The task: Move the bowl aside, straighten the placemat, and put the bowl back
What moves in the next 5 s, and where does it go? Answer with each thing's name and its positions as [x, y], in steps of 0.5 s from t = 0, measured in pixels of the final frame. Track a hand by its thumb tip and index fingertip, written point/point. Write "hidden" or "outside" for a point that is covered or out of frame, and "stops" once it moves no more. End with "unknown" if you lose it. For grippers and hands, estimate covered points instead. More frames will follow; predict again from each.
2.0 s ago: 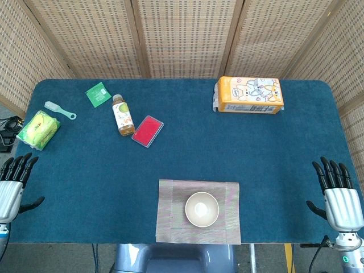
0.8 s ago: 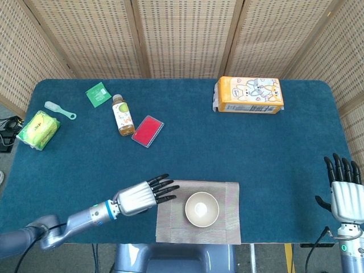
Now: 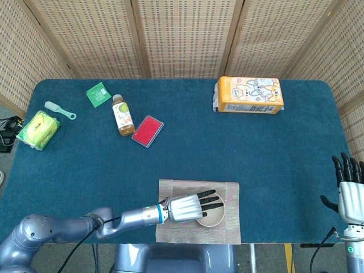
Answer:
cream bowl: [208, 210] [202, 187] [139, 150] [93, 141] [79, 144] stops
left robot hand: [199, 217]/[206, 214] [189, 188]/[198, 183] [126, 159]/[129, 155] [85, 157]/[87, 149] [82, 169]/[87, 140] [107, 190]/[120, 161] [135, 223]/[152, 212] [148, 241]/[165, 234] [157, 238]/[172, 234] [161, 239]/[174, 235] [164, 238]/[175, 235]
right robot hand: [321, 196]/[333, 156] [318, 197]/[329, 158] [314, 199]/[324, 159] [310, 200]/[317, 160] stops

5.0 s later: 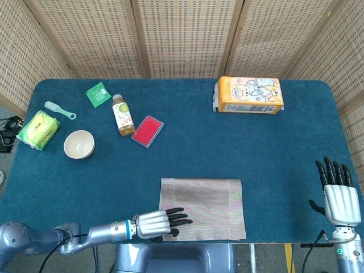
beige woven placemat: [202, 210] [203, 208] [204, 207] [205, 206] [205, 204] [205, 201] [203, 186] [197, 177] stops
left robot hand: [164, 238]/[175, 235] [167, 235]/[176, 233] [168, 234]/[173, 233] [171, 232]/[174, 231] [177, 221]/[180, 219] [182, 179]/[184, 176] [168, 140]/[170, 136] [152, 126]/[155, 115] [131, 130]/[134, 91] [81, 153]/[78, 111] [66, 175]/[61, 132]
right robot hand: [309, 201]/[316, 161] [309, 201]/[316, 161] [308, 201]/[315, 162] [308, 201]/[315, 162] [308, 201]/[315, 162] [308, 201]/[315, 161] [310, 201]/[317, 161] [308, 200]/[313, 161] [287, 203]/[281, 165] [250, 215]/[228, 187] [229, 223]/[210, 207]

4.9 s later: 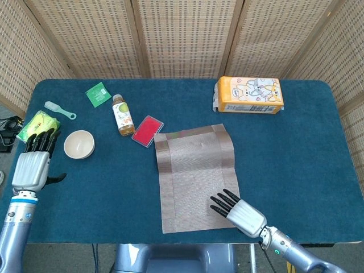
beige woven placemat: [197, 180] [197, 180] [197, 179] [195, 176] [193, 173] [195, 175] [199, 181] [221, 175] [230, 164] stops
left robot hand: [65, 175]/[60, 131] [68, 178]/[64, 135] [70, 179]/[66, 136] [71, 179]/[68, 137] [73, 180]/[71, 138] [74, 181]/[72, 139] [75, 182]/[74, 140] [76, 182]/[76, 140] [77, 183]/[78, 142] [81, 184]/[84, 143] [106, 189]/[119, 154]
right robot hand: [230, 223]/[210, 206] [225, 223]/[207, 211] [222, 219]/[206, 207] [220, 214]/[206, 202] [220, 212]/[209, 202] [220, 213]/[213, 207] [236, 217]/[230, 212] [260, 178]/[256, 173] [254, 146]/[251, 142] [256, 142]/[239, 119] [272, 172]/[263, 137]

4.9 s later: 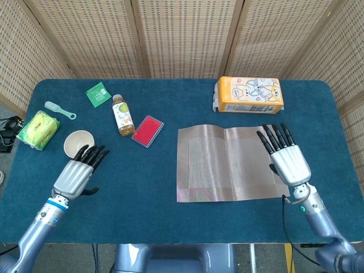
beige woven placemat: [230, 164] [230, 164] [230, 164] [230, 164] [230, 164] [232, 163] [232, 163] [232, 163] [232, 163] [216, 168] [201, 177]
left robot hand: [98, 189]/[109, 151] [138, 191]/[159, 165] [163, 193]/[181, 182] [172, 197]/[190, 189] [180, 195]/[193, 191] [183, 194]/[194, 190] [184, 194]/[193, 191] [187, 194]/[192, 192] [183, 189]/[188, 188] [161, 191]/[166, 189] [142, 200]/[148, 196]
right robot hand: [270, 165]/[257, 132] [281, 196]/[285, 157] [285, 195]/[289, 156] [286, 195]/[291, 155] stops

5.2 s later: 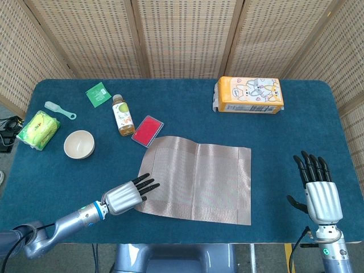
cream bowl: [79, 144] [79, 144] [79, 144] [79, 144] [79, 144] [79, 144] [79, 144] [79, 144] [79, 144] [80, 143] [91, 138]
beige woven placemat: [195, 181] [187, 189] [184, 192] [180, 194] [173, 197] stops
left robot hand: [135, 205]/[142, 201] [127, 216]/[135, 210] [127, 224]/[135, 218] [122, 228]/[131, 222] [115, 230]/[125, 224] [111, 227]/[123, 216] [103, 205]/[127, 173] [82, 172]/[91, 135] [83, 168]/[85, 151] [82, 159]/[82, 152] [91, 155]/[91, 151]

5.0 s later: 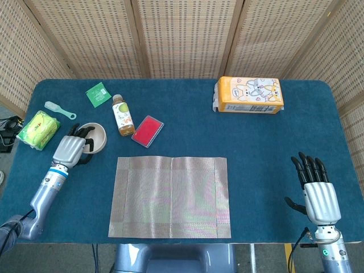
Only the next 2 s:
cream bowl: [91, 138] [157, 168] [175, 196] [172, 194] [172, 194]
left robot hand: [91, 155]/[91, 151] [145, 183]/[150, 179] [166, 204]/[175, 199] [158, 202]/[175, 189] [151, 202]/[179, 177]

